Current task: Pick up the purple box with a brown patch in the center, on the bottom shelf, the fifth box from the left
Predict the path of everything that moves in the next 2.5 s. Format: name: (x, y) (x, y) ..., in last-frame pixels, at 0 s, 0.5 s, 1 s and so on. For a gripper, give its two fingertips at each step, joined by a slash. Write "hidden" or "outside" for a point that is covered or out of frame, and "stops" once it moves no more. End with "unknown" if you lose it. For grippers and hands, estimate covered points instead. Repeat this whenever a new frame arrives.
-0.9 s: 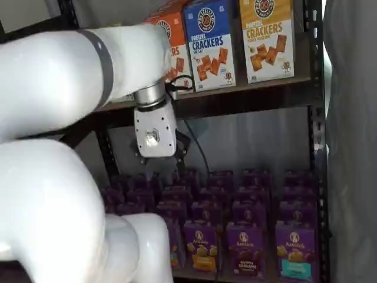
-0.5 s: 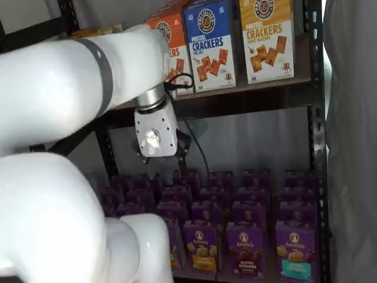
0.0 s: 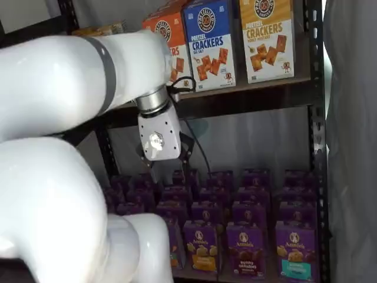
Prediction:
gripper: (158, 177)/(187, 175) (165, 189)/(193, 186) (177, 208)/(203, 206) (190, 228)/(216, 227) (200, 236)/(224, 235) (206, 237)/(230, 237)

